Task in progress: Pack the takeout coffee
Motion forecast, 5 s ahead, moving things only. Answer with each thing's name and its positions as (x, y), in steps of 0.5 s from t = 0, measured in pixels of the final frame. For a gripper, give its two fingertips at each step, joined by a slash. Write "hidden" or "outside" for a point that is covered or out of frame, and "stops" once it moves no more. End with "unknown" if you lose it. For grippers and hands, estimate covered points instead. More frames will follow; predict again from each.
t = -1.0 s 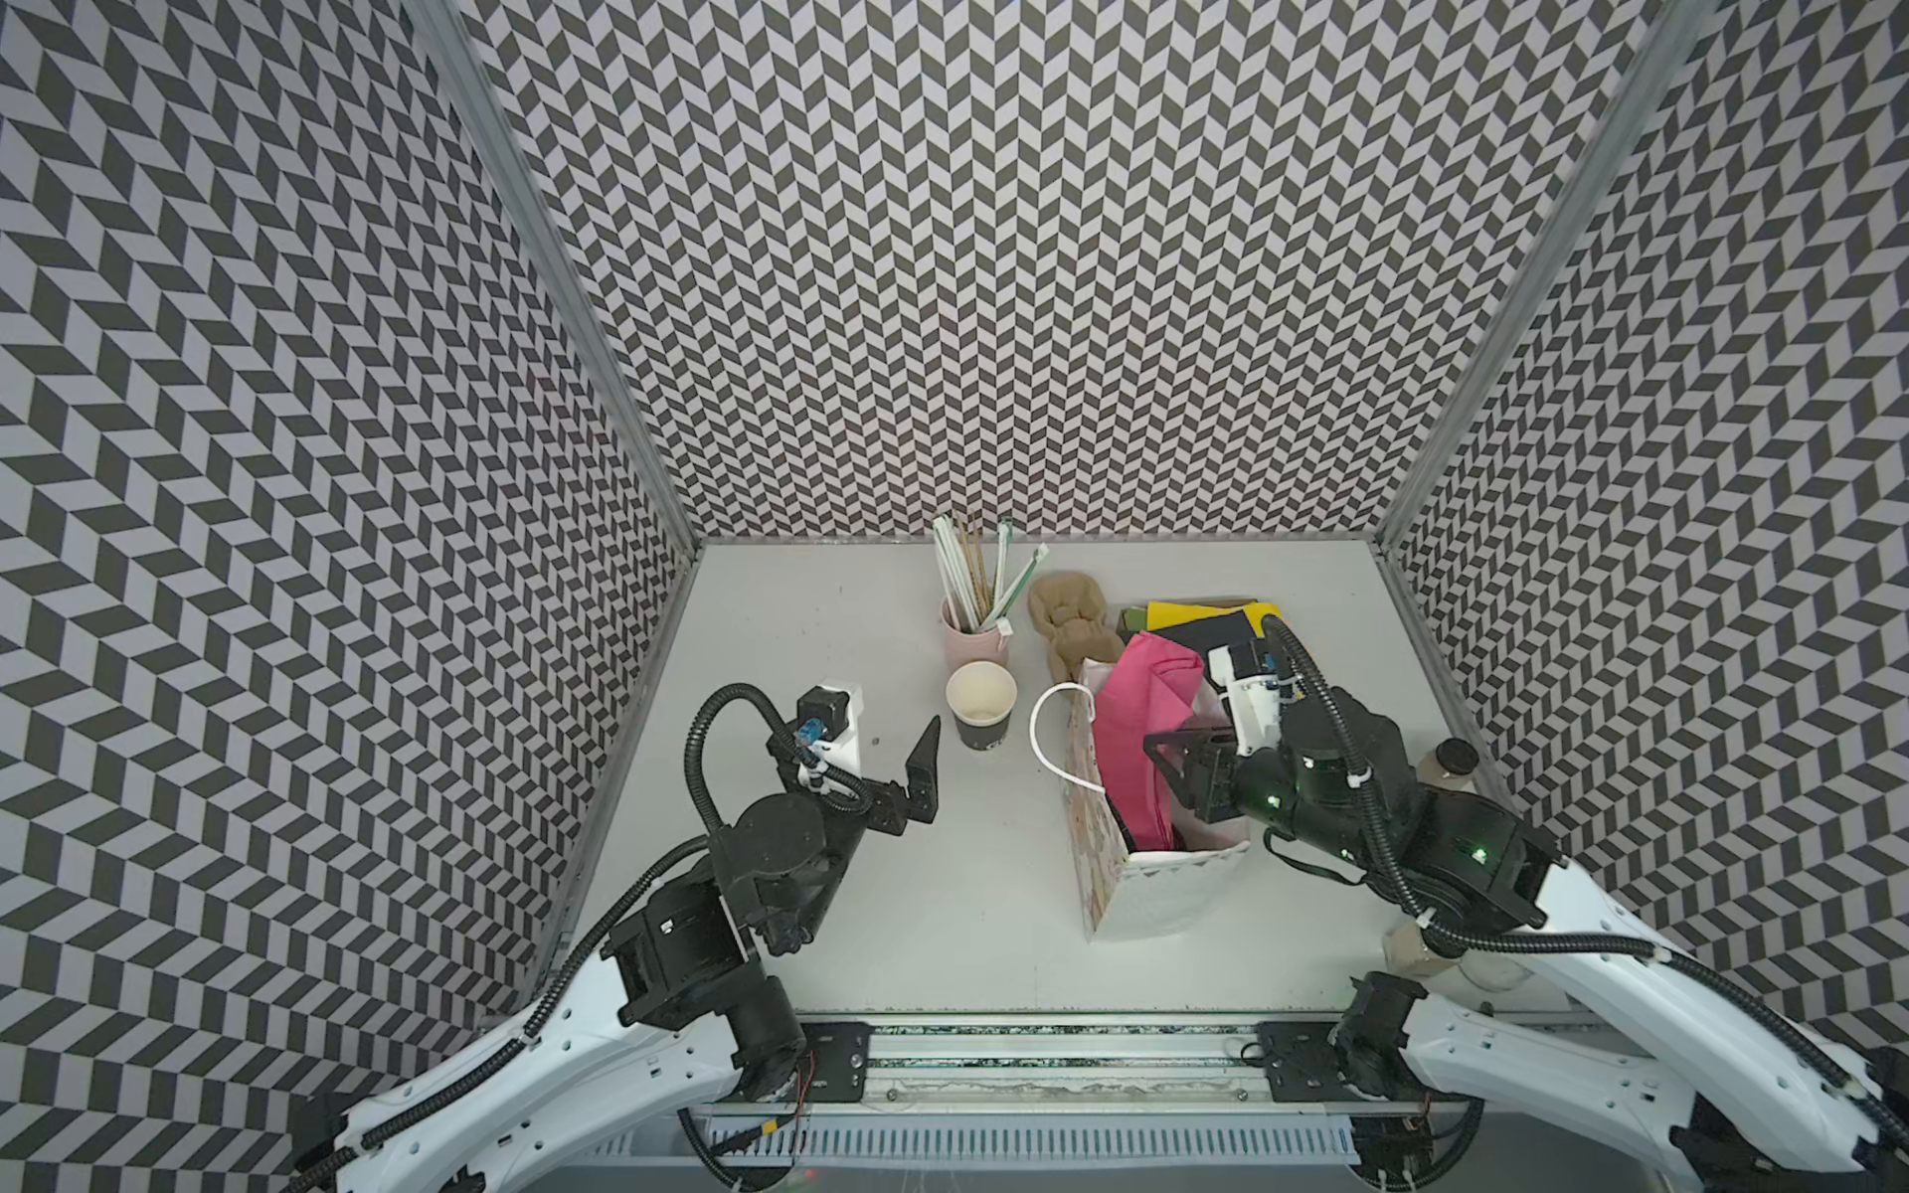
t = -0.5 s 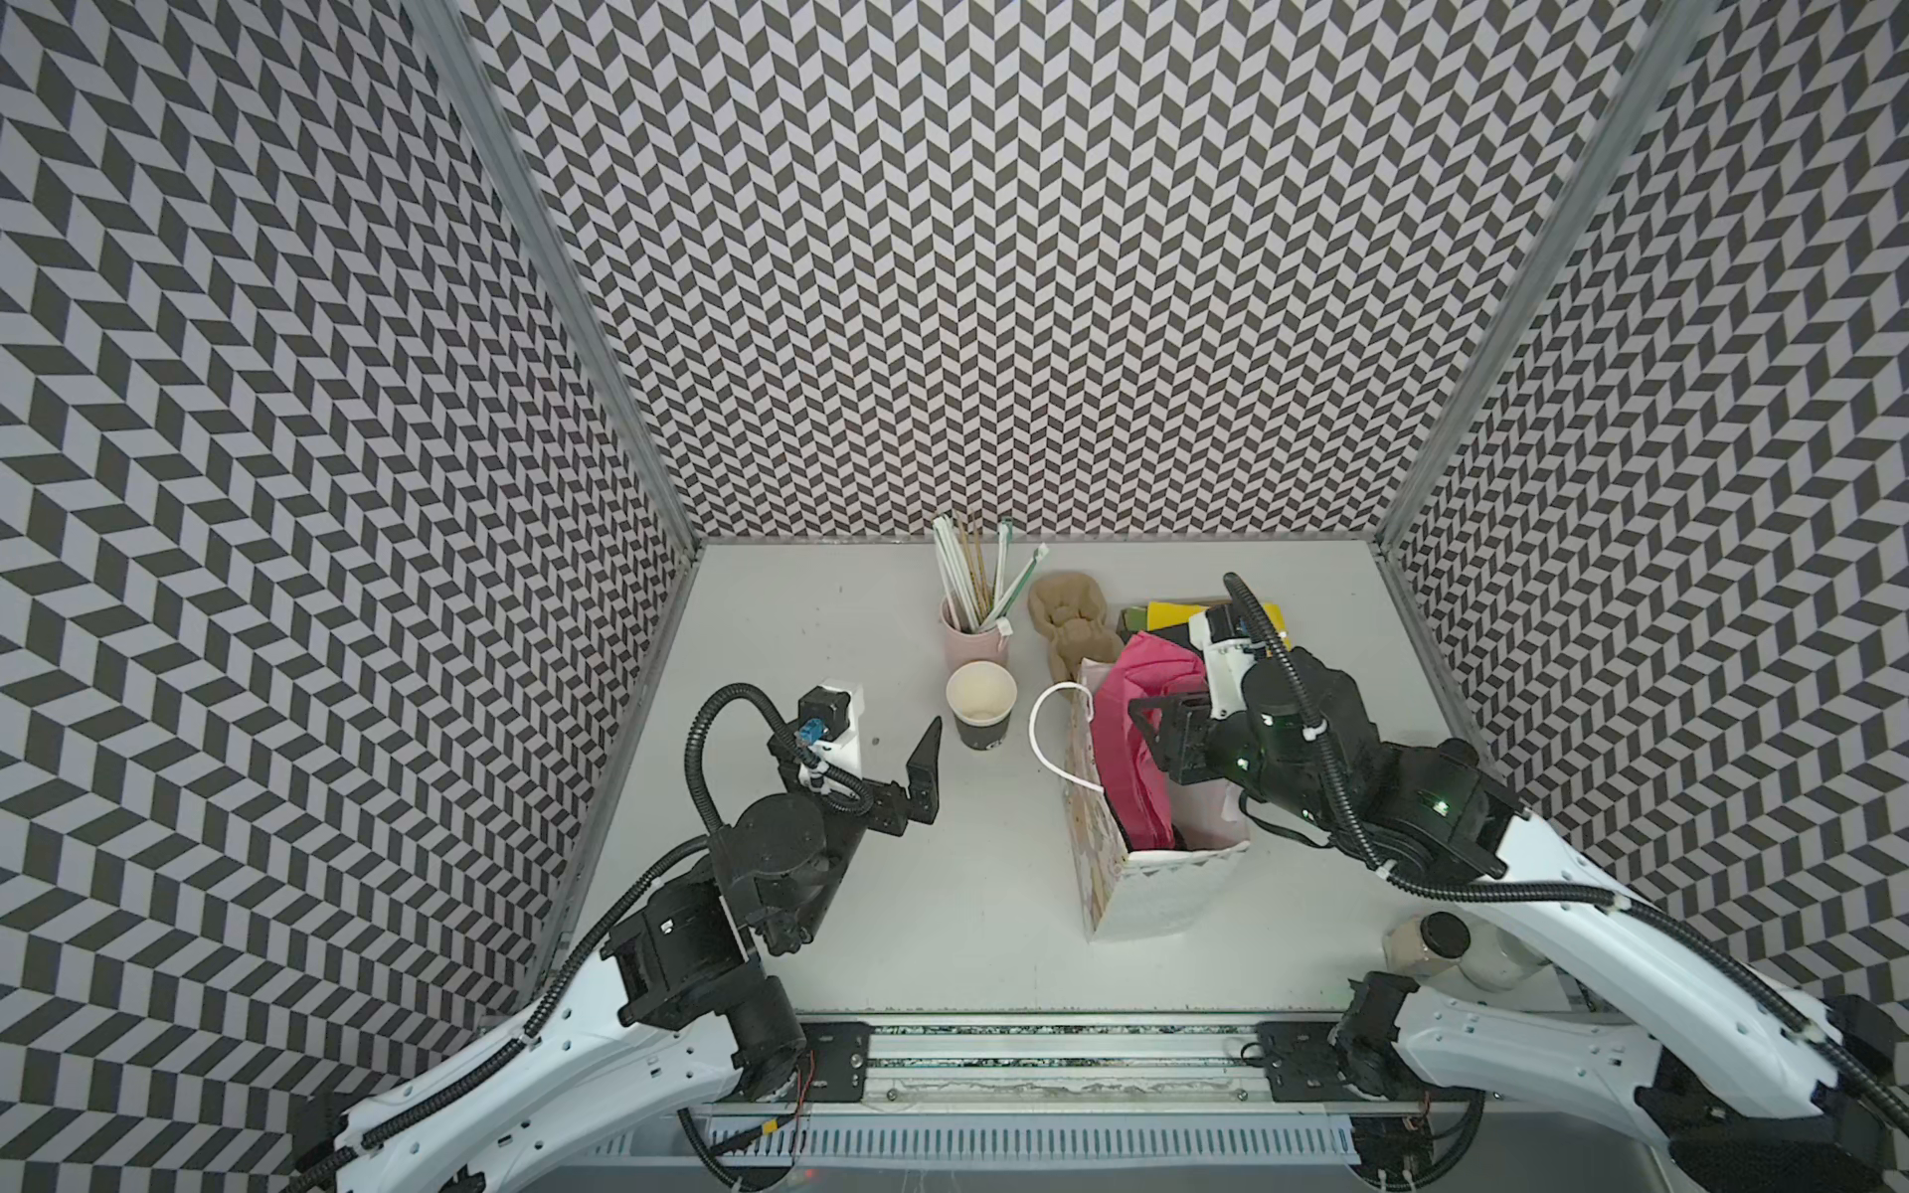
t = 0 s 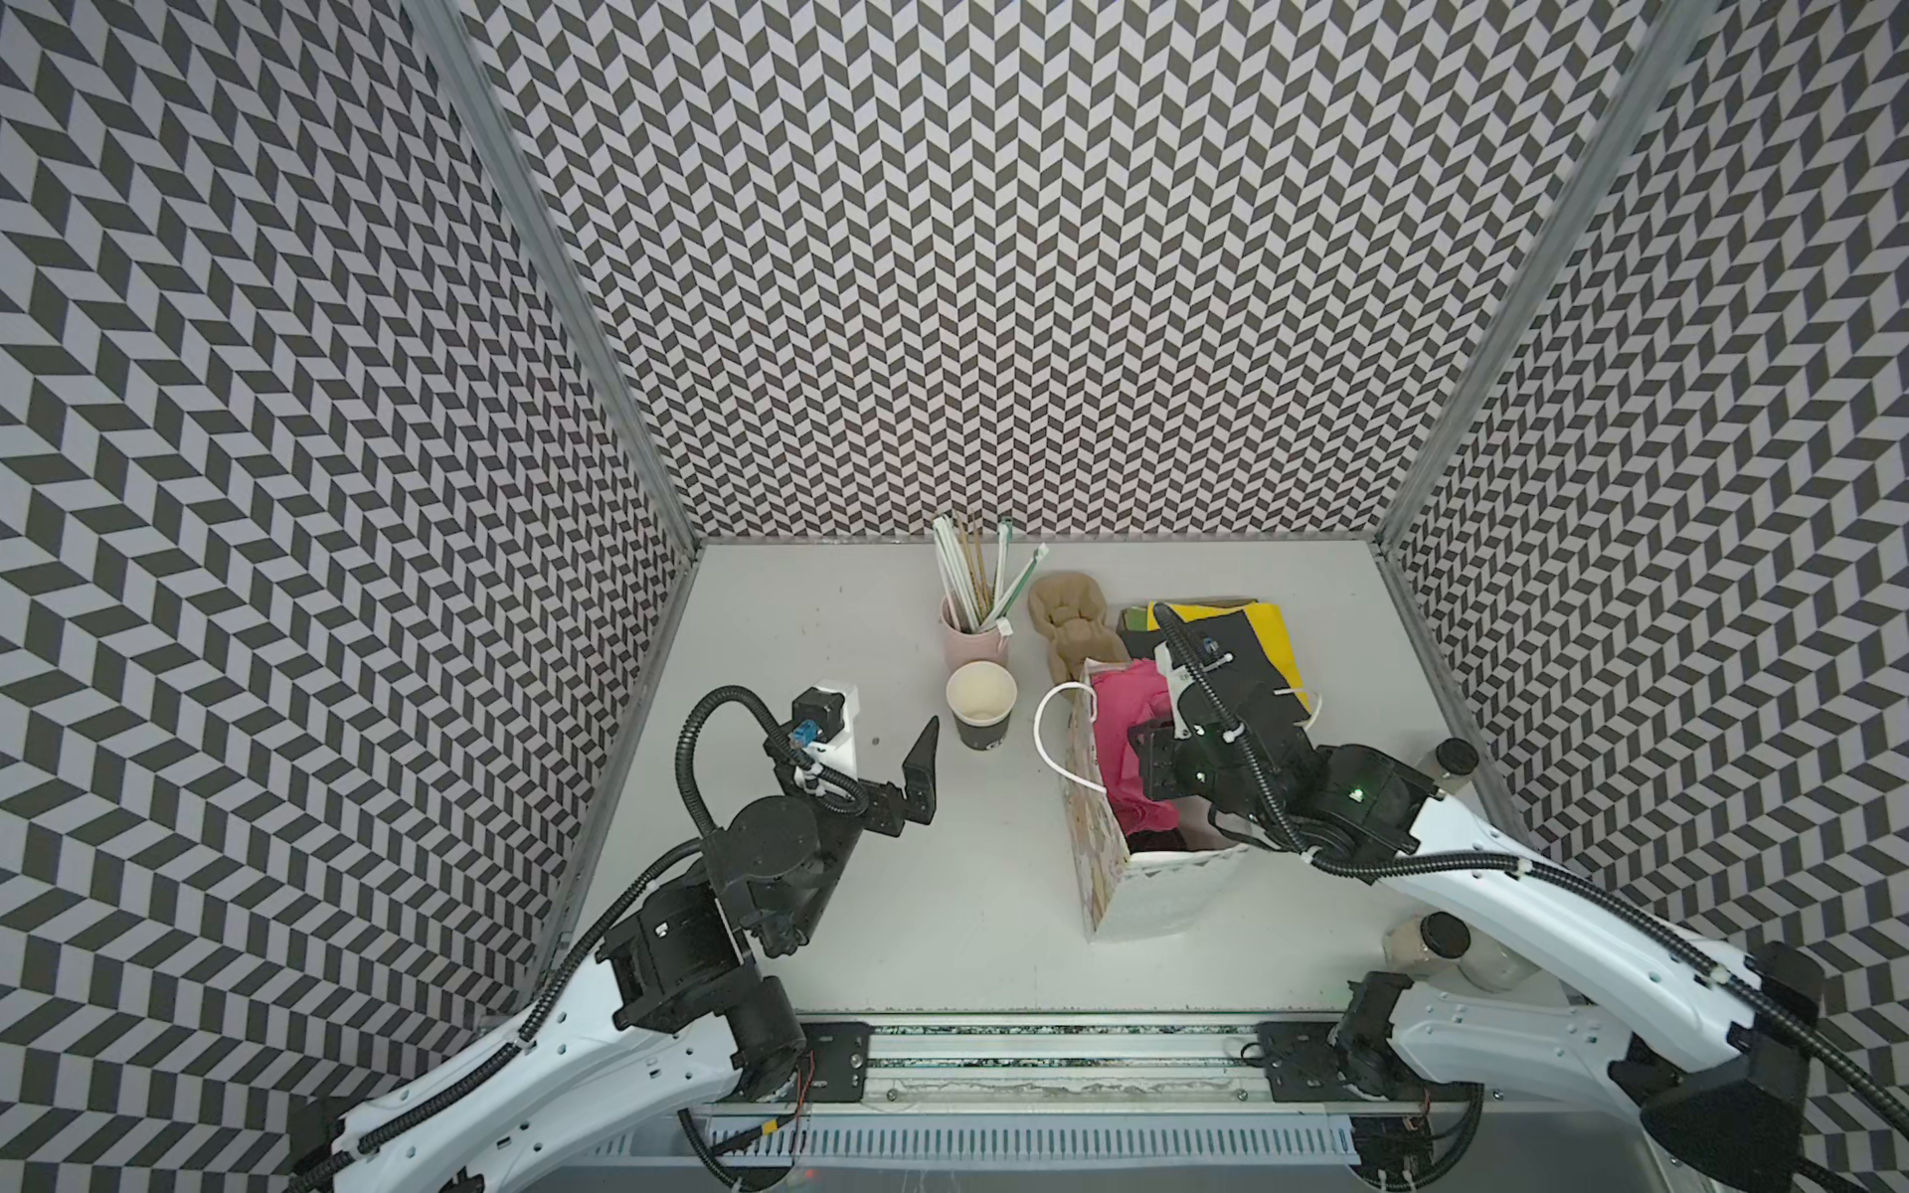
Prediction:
left gripper: (934, 716)/(853, 698) (934, 716)/(853, 698) (934, 716)/(853, 698) (934, 716)/(853, 698) (912, 690)/(833, 674) (866, 643)/(790, 637) (838, 642)/(767, 644) (826, 658)/(756, 658) (817, 662)/(748, 664) stops
right gripper: (1136, 731)/(1139, 749) (1126, 694)/(1137, 727) (1114, 693)/(1127, 731) (1114, 673)/(1130, 715) (1190, 584)/(1203, 638) (1303, 562)/(1325, 610) (1317, 629)/(1382, 653) (1297, 672)/(1372, 681) (1280, 719)/(1361, 715) stops

